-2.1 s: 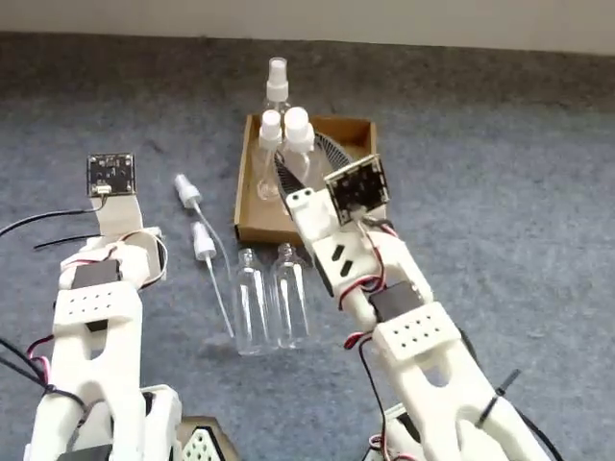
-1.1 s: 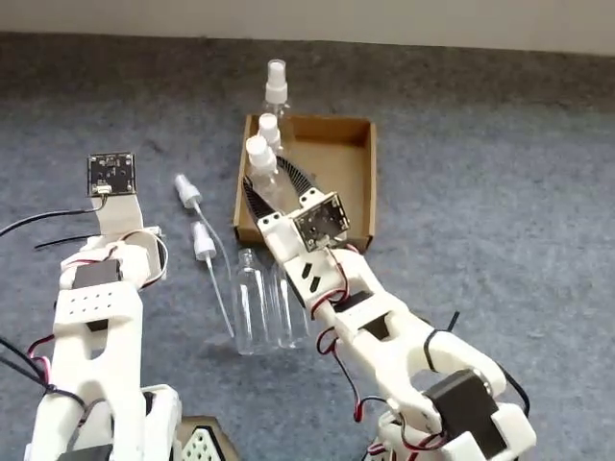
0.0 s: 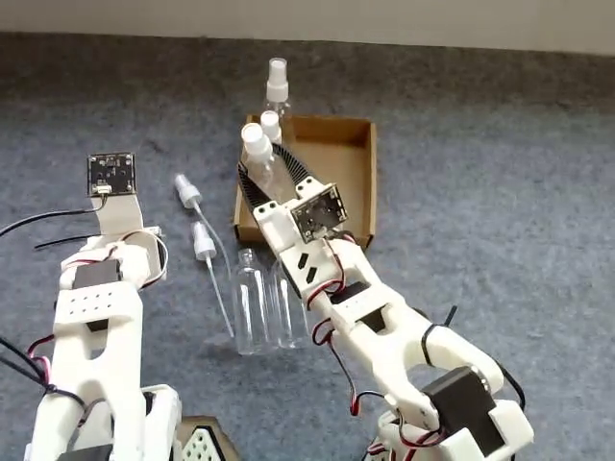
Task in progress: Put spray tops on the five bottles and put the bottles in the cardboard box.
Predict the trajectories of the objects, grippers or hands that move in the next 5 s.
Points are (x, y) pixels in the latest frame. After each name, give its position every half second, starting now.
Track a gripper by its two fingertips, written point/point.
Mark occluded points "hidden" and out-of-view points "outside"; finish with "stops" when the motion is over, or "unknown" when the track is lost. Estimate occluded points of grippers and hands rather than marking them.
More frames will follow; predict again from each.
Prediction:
clear bottle with white spray top: (265, 170) (266, 171) (266, 172) (266, 174) (266, 176) (266, 178) (267, 182) (268, 185) (270, 188) stops
right gripper: (239, 163)/(273, 143) (239, 165)/(273, 145) (239, 168)/(273, 148) (240, 169)/(273, 151) (240, 171)/(273, 153) (241, 173)/(273, 155) (243, 176)/(276, 158) (246, 179)/(278, 161) (247, 182)/(279, 163) (249, 181)/(284, 160) (250, 179)/(292, 157)

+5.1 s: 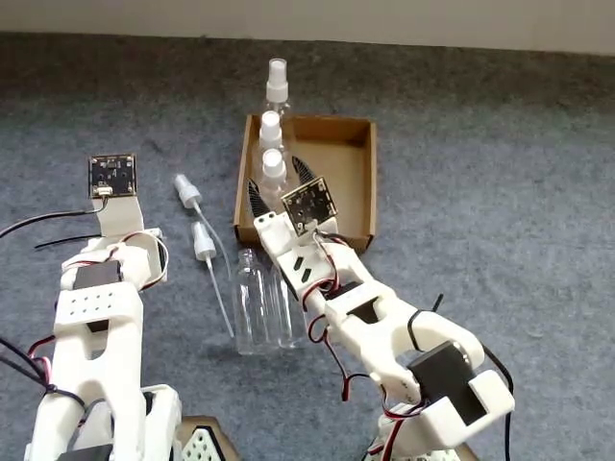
clear plastic bottle: (290, 297) (290, 297) (290, 297) (290, 297) (290, 297) (294, 297) (330, 293) (383, 288) (436, 283) (467, 281) (467, 283)
left gripper: (113, 236)/(156, 234) (113, 236)/(156, 234) (113, 236)/(156, 234) (114, 238)/(157, 236) (114, 238)/(157, 236) (114, 238)/(157, 236) (117, 234)/(159, 231) (129, 212)/(169, 206) (142, 190)/(180, 181) (155, 184)/(189, 174) (168, 195)/(195, 187)
right gripper: (250, 179)/(293, 157) (251, 179)/(296, 154) (260, 172)/(311, 144) (276, 243)/(332, 219) (272, 288)/(313, 269) (279, 302)/(311, 285) (320, 299)/(351, 284) (370, 296)/(403, 282) (421, 293)/(454, 280) (451, 292)/(485, 281) (450, 294)/(484, 283)

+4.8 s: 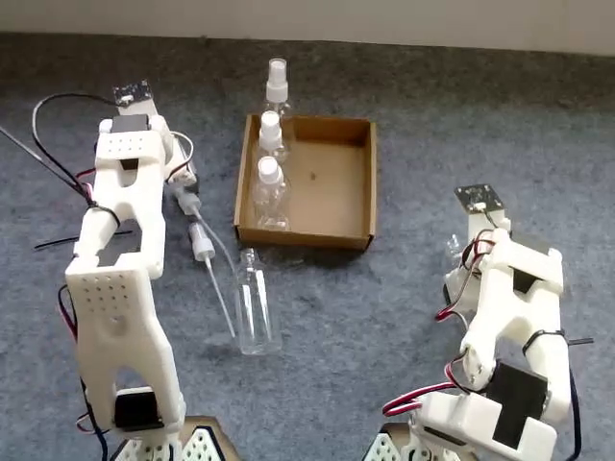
clear plastic bottle: (467, 282) (467, 283) (469, 285) (471, 286) (477, 280) (480, 274) hidden (412, 188) (362, 225) (311, 261) (311, 261)
white spray top with tube: (202, 223) (199, 226) (171, 198) (145, 176) (138, 186) (135, 185) (128, 183) (164, 192) (242, 163) (320, 134) (330, 130)
white spray top with tube: (210, 270) (197, 282) (200, 281) stops
left gripper: (163, 195)/(194, 185) (175, 196)/(197, 190) (147, 161)/(170, 155) (122, 132)/(146, 127) (119, 137)/(144, 133) (116, 135)/(142, 132) (105, 124)/(135, 119) (139, 123)/(178, 122) (229, 97)/(267, 102) (318, 70)/(357, 82) (330, 64)/(367, 77)
right gripper: (451, 294)/(484, 282) (450, 295)/(483, 283) (451, 296)/(484, 284) (451, 294)/(484, 280) (452, 279)/(483, 263) (456, 279)/(488, 262) (476, 235)/(514, 226) (383, 197)/(440, 176) (332, 228)/(383, 203) (282, 258)/(327, 230) (282, 256)/(327, 229)

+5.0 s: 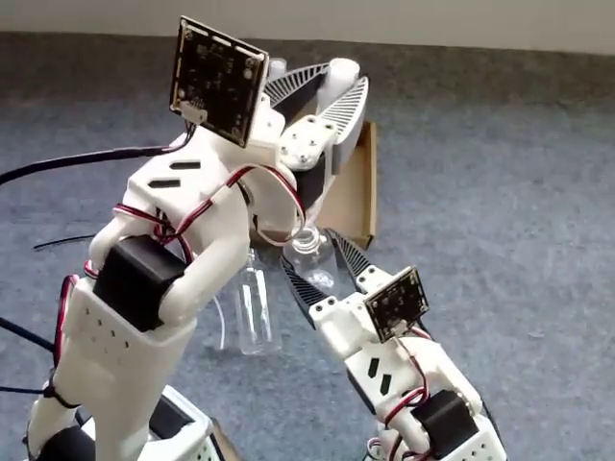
clear plastic bottle: (311, 261) (311, 261) (311, 261) (311, 261) (311, 261) (330, 254) (341, 250) stops
white spray top with tube: (330, 130) (326, 125) (311, 115) (324, 126) (335, 158) (336, 198) (335, 221) (332, 221) (337, 223) (346, 228) (344, 225)
left gripper: (330, 64)/(367, 77) (328, 56)/(365, 69) (313, 48)/(351, 61) (328, 59)/(367, 74) (341, 94)/(375, 109) (333, 147)/(365, 163) (318, 171)/(364, 196) (284, 143)/(342, 173) (273, 135)/(314, 156) (310, 162)/(350, 187) (323, 153)/(361, 177)
right gripper: (282, 256)/(327, 229) (283, 257)/(328, 230) (283, 257)/(328, 230) (283, 257)/(328, 230) (283, 257)/(328, 230) (301, 247)/(348, 224) (311, 241)/(360, 220) stops

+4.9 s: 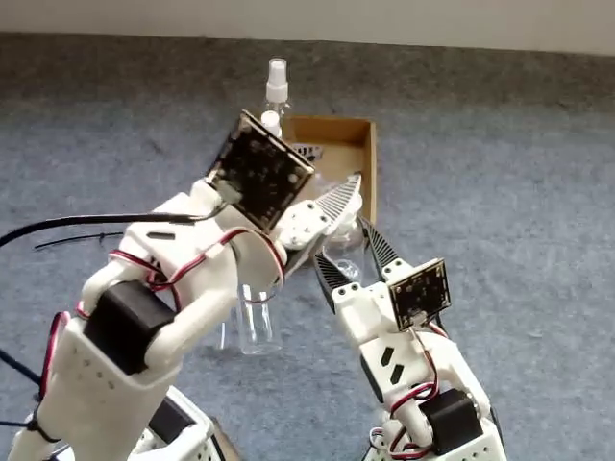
clear plastic bottle: (344, 250) (342, 250) (341, 250) (341, 250) (341, 250) (358, 232) (373, 179) (367, 146) (355, 137) (343, 128) (338, 129)
white spray top with tube: (345, 226) (342, 225) (340, 224) (339, 223) (338, 222) (349, 213) (367, 154) (369, 113) (358, 107) (348, 101) (343, 104)
left gripper: (322, 150)/(360, 175) (327, 164)/(361, 183) (330, 174)/(361, 189) (321, 164)/(353, 180) (285, 143)/(321, 160) (150, 164)/(199, 171) (104, 211)/(153, 209) (109, 222)/(154, 217) stops
right gripper: (313, 239)/(360, 217) (311, 240)/(358, 218) (310, 240)/(357, 219) (310, 240)/(358, 218) (311, 240)/(359, 218) (325, 228)/(372, 204) (342, 169)/(392, 154) (343, 128)/(392, 122) (335, 118)/(380, 113) (326, 108)/(368, 104) (322, 109)/(362, 107)

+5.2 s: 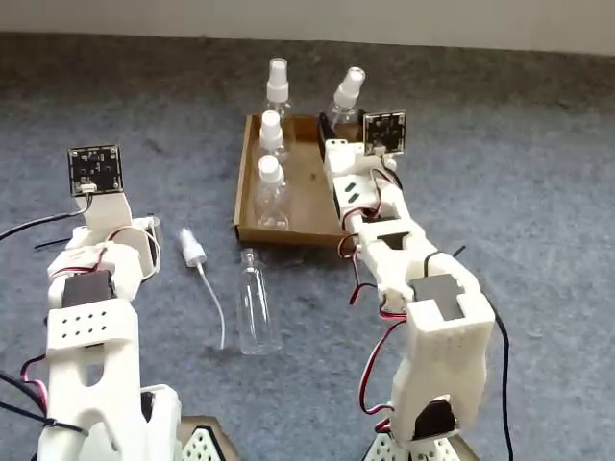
right gripper: (321, 113)/(361, 110) (332, 111)/(374, 113) (332, 111)/(376, 113) (332, 106)/(377, 107) (332, 81)/(378, 81) (326, 50)/(375, 48) (296, 86)/(349, 77) (274, 130)/(326, 114) (263, 184)/(308, 164) (251, 238)/(291, 215) (237, 278)/(274, 253)

